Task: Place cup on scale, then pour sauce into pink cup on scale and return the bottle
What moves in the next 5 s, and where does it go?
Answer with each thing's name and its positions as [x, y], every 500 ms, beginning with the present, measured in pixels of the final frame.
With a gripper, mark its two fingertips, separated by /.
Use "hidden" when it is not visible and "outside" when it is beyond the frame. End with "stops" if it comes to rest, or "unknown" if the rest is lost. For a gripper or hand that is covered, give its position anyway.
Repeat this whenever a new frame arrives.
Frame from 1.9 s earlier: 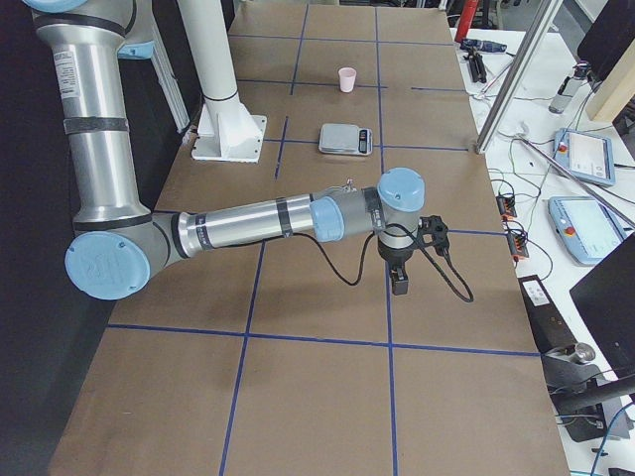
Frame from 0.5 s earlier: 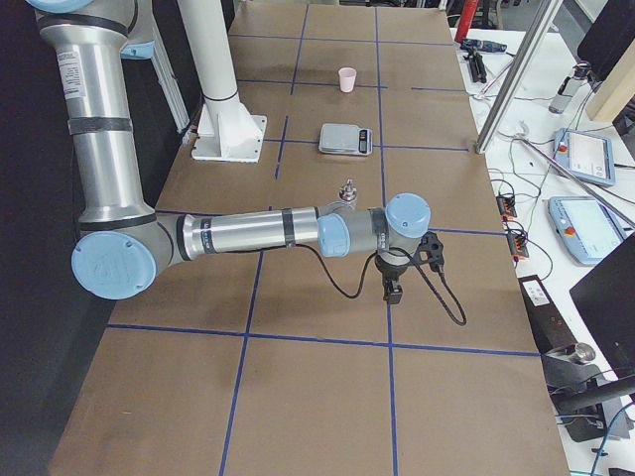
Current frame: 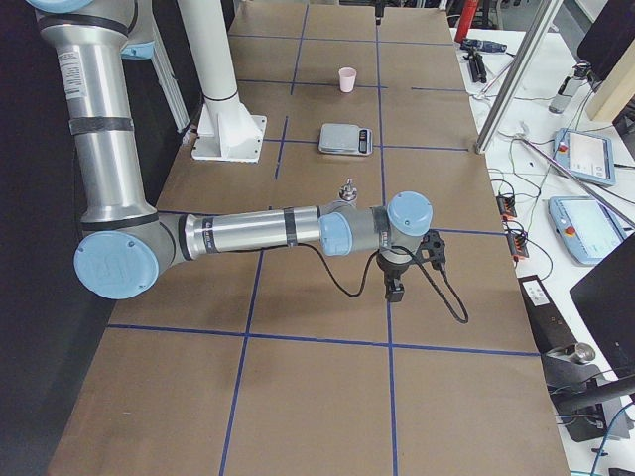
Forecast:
pink cup: [347, 79] [347, 79] [347, 79] [347, 79] [348, 80] [349, 82] [350, 86] [346, 100] [343, 113] [340, 124] [341, 126]
robot's left gripper: [381, 18]/[377, 26] [360, 51]/[359, 59] [350, 57]/[350, 65] [348, 62]/[348, 70] [344, 69]/[344, 75] [343, 76]/[343, 76] [350, 81]/[350, 81] [342, 95]/[342, 96] [340, 112]/[341, 112] [337, 119]/[337, 119] [337, 121]/[337, 122]
robot's right gripper: [382, 264]/[389, 296] [381, 266]/[386, 298] [379, 267]/[385, 299] [377, 268]/[383, 300] [375, 270]/[381, 302] [375, 269]/[381, 301] [375, 265]/[380, 298] [374, 265]/[379, 297] [372, 265]/[377, 297] stops

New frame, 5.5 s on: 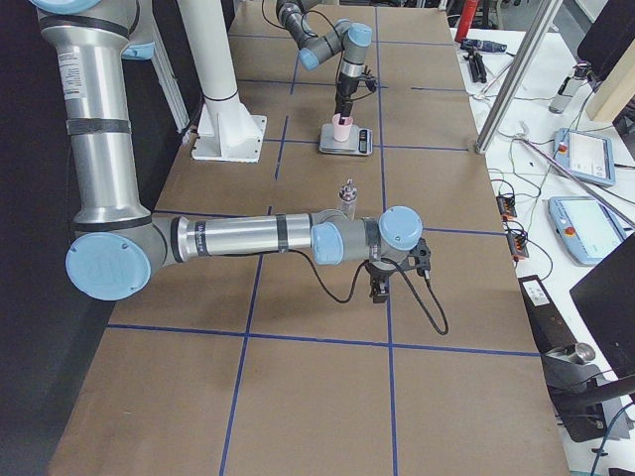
robot's left gripper: [337, 116]/[341, 124] [333, 87]/[337, 95] [347, 64]/[351, 69] [360, 58]/[364, 63] [364, 60]/[369, 66] [367, 62]/[368, 70] [369, 59]/[367, 69] stops
robot's right gripper: [369, 263]/[373, 294] [365, 240]/[369, 270] [341, 200]/[343, 229] [324, 189]/[324, 214] [325, 187]/[325, 210] [333, 190]/[331, 213] [330, 196]/[329, 217] [330, 203]/[329, 223] [334, 199]/[334, 219] [338, 203]/[337, 223] [338, 202]/[337, 223]

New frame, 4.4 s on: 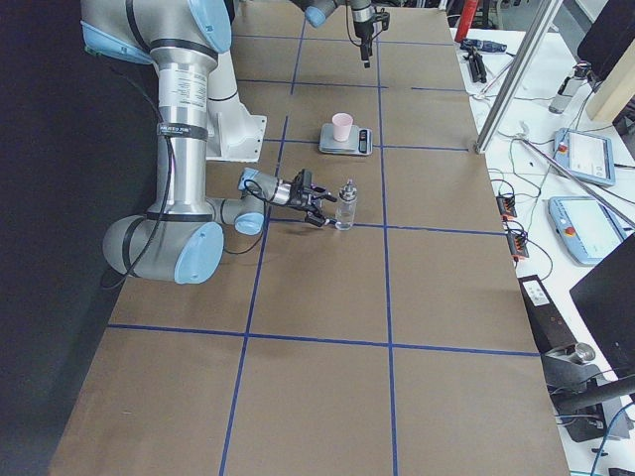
clear glass sauce bottle with metal spout: [346, 207] [347, 208] [347, 208] [348, 209] [349, 207] [350, 202] [354, 189] [356, 172] [357, 156] [359, 139] [355, 134]
robot's right gripper: [337, 201]/[336, 222] [338, 202]/[337, 223] [342, 206]/[341, 227] [347, 211]/[346, 231] [351, 211]/[350, 230] [355, 208]/[355, 222] [360, 193]/[361, 205] [366, 170]/[368, 179] [365, 157]/[368, 163] [362, 150]/[365, 154] [359, 148]/[362, 147]

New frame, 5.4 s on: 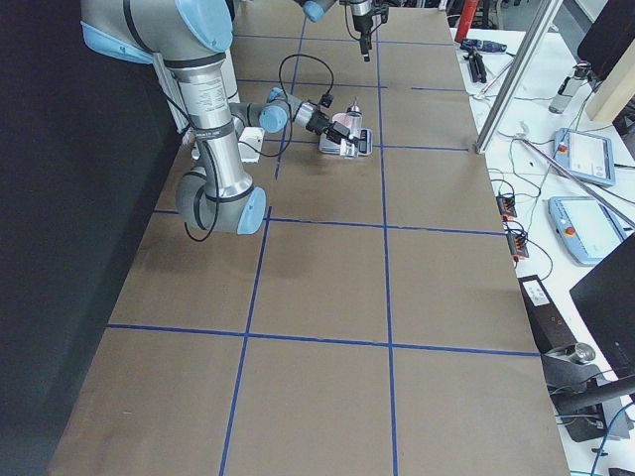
robot's left gripper: [370, 51]/[367, 62] [372, 49]/[369, 60] [372, 49]/[369, 60] [372, 49]/[369, 60] [371, 49]/[369, 61] [370, 48]/[368, 60] [375, 37]/[369, 49] [376, 30]/[369, 42] stops
robot's right gripper: [355, 147]/[359, 143] [352, 152]/[357, 144] [352, 152]/[357, 143] [353, 152]/[359, 140] [353, 151]/[359, 138] [353, 151]/[360, 137] [354, 151]/[361, 136] [354, 147]/[361, 131] [356, 143]/[363, 127] stops

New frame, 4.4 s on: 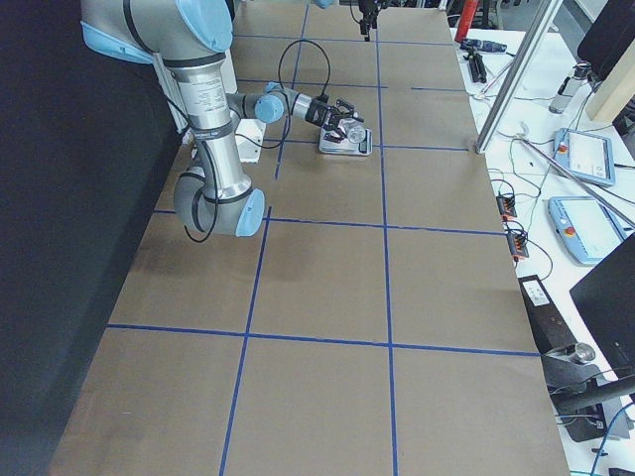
clear glass sauce bottle with metal spout: [352, 129] [352, 127] [351, 125] [349, 129] [346, 132] [347, 139] [350, 152] [353, 170] [354, 179] [355, 187] [355, 194]
robot's right gripper: [357, 140]/[364, 123] [356, 138]/[363, 122] [355, 139]/[362, 125] [353, 141]/[359, 131] [349, 145]/[353, 144] [351, 148]/[352, 155] [356, 157]/[354, 169] [360, 176]/[356, 189] [361, 193]/[357, 206] stops

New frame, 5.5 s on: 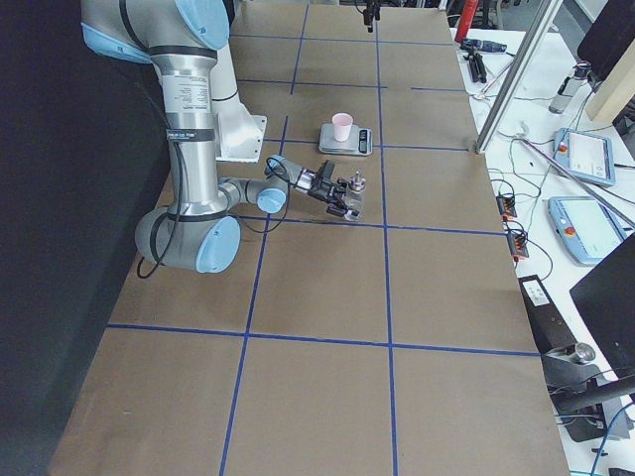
robot's left gripper: [377, 21]/[371, 33] [378, 21]/[371, 32] [377, 21]/[371, 32] [377, 21]/[370, 32] [376, 21]/[370, 32] [377, 21]/[370, 33] [379, 20]/[372, 31] [386, 9]/[378, 19] outside/[385, 4] outside outside/[374, 1]
robot's right gripper: [363, 201]/[359, 215] [361, 201]/[356, 219] [358, 198]/[353, 217] [342, 191]/[338, 211] [325, 207]/[322, 226] [320, 231]/[321, 251] [334, 257]/[337, 278] [352, 283]/[358, 310] [362, 293]/[369, 325] [348, 295]/[353, 330] [339, 300]/[343, 336]

